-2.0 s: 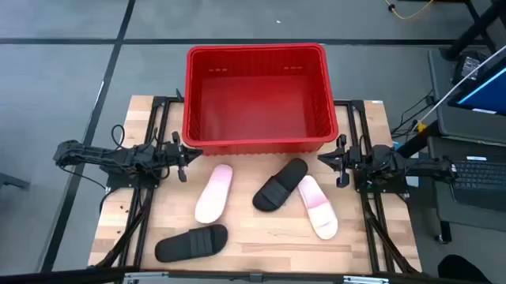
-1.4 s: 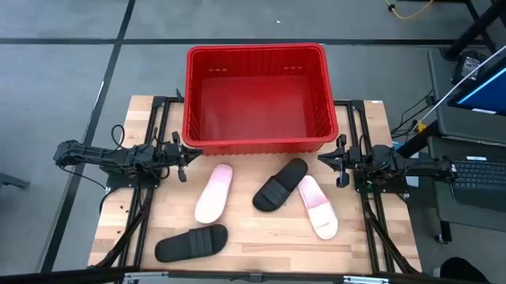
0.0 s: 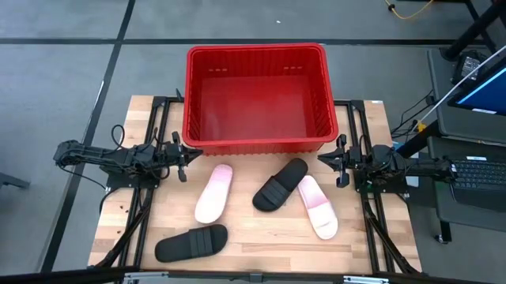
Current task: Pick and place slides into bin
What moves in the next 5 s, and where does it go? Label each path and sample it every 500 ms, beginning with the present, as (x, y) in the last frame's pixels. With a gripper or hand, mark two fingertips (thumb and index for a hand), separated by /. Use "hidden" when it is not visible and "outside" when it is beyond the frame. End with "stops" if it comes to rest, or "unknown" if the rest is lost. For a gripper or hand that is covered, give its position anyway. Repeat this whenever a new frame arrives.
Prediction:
robot's left gripper: (204, 152)/(204, 153) (204, 152)/(204, 153) (204, 152)/(204, 153) (204, 152)/(204, 153) (204, 152)/(204, 153) (204, 157)/(204, 157) (204, 164)/(204, 164) (204, 164)/(204, 164) (201, 157)/(201, 157) stops

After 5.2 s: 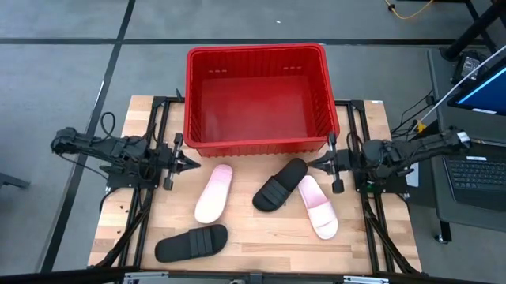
black slide sandal: (191, 243) (191, 243) (191, 243) (191, 243) (191, 243) (191, 243) (191, 243) (191, 243) (193, 244) (196, 246) (200, 250)
robot's left gripper: (201, 167)/(201, 167) (197, 194)/(197, 194) (189, 217)/(189, 218) (189, 231)/(189, 231) (194, 225)/(193, 226) (195, 219)/(193, 227) (194, 222)/(191, 230) (191, 228)/(188, 235) (196, 231)/(193, 238) (200, 236)/(198, 243) (201, 239)/(201, 240)
robot's right gripper: (306, 166)/(306, 165) (304, 191)/(304, 191) (292, 207)/(292, 207) (284, 215)/(284, 214) stops

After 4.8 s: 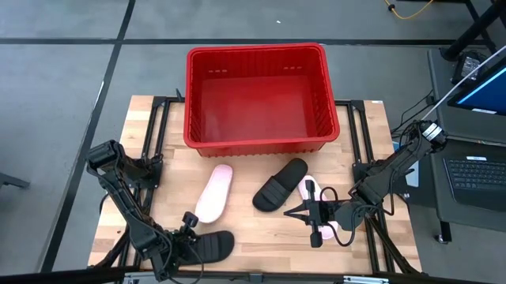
black slide sandal: (198, 248) (202, 253) (223, 232) (241, 204) (254, 174) (257, 154) (258, 153) (258, 151) (261, 152) (264, 154) (270, 152)
robot's left gripper: (200, 239)/(199, 241) (206, 240)/(206, 240) (224, 223)/(224, 223) (239, 184)/(239, 184) (249, 164)/(249, 164) (249, 142)/(249, 142) (249, 143)/(249, 143) (249, 144)/(249, 144) (249, 149)/(249, 149) (251, 154)/(251, 154) (249, 161)/(250, 161)
robot's right gripper: (284, 215)/(284, 214) (284, 215)/(284, 214) (284, 215)/(284, 214) (281, 214)/(281, 213) (271, 191)/(272, 186) (258, 176)/(262, 167) (251, 164)/(256, 156) (258, 160)/(263, 152) (265, 154)/(269, 148) stops

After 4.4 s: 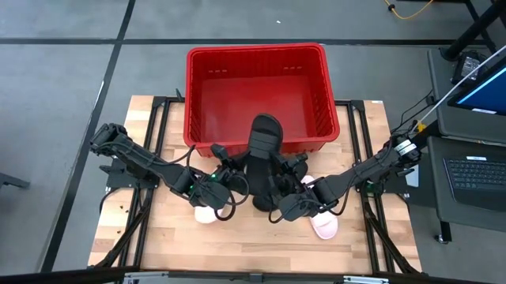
black slide sandal: (263, 155) (268, 152) (274, 150) (283, 143) (298, 118) (292, 104) (296, 96) stops
human hand: outside outside outside outside outside outside outside outside (345, 272)/(352, 267) (338, 263)/(345, 257) (332, 257)/(338, 251)
robot's left gripper: (251, 153)/(251, 154) (250, 159)/(250, 159) (245, 157)/(246, 161) (222, 148)/(222, 148) (208, 137)/(208, 137) (207, 137)/(207, 137) (203, 134)/(203, 134) stops
robot's right gripper: (266, 152)/(270, 148) (267, 151)/(268, 150) (275, 146)/(276, 145) (289, 136)/(290, 135) (303, 109)/(304, 109) (297, 93)/(297, 92) (301, 82)/(301, 81) (302, 83)/(302, 82) (303, 84)/(304, 83) (300, 81)/(300, 80) (296, 87)/(297, 86)

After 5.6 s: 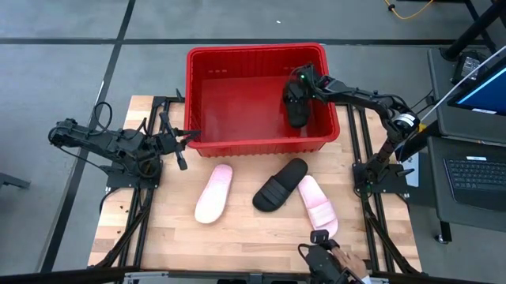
human hand: (329, 254)/(334, 248) (329, 254)/(334, 248) (328, 253)/(334, 247) (330, 256)/(336, 250) (330, 256)/(336, 249) (329, 255)/(336, 247) (327, 256)/(334, 246) (327, 262)/(334, 251) (327, 267)/(335, 257) (327, 272)/(335, 262) (327, 278)/(336, 268)
robot's right gripper: (296, 91)/(296, 91) (296, 93)/(296, 92) (296, 93)/(296, 92) (298, 97)/(298, 96) (299, 99)/(299, 97) (301, 101)/(301, 96) (299, 104)/(299, 94) (300, 106)/(300, 95) (301, 104)/(302, 93) (299, 102)/(300, 91) (298, 99)/(299, 91)

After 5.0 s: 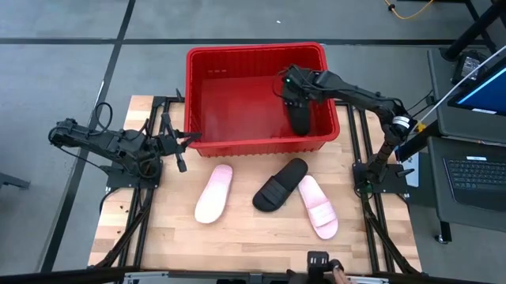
robot's left gripper: (203, 134)/(203, 134) (203, 135)/(203, 135) (203, 134)/(203, 134) (207, 144)/(207, 145) (219, 159)/(219, 159) (235, 185)/(235, 185) (248, 207)/(248, 207) (264, 213)/(264, 214) (264, 210)/(264, 210) (265, 209)/(265, 210) (266, 199)/(265, 205)
robot's right gripper: (298, 99)/(299, 91) (304, 95)/(304, 94) (312, 87)/(312, 87) (304, 122)/(304, 122) (297, 142)/(297, 142) (299, 166)/(299, 166) (301, 190)/(301, 189) (300, 198)/(300, 198) stops

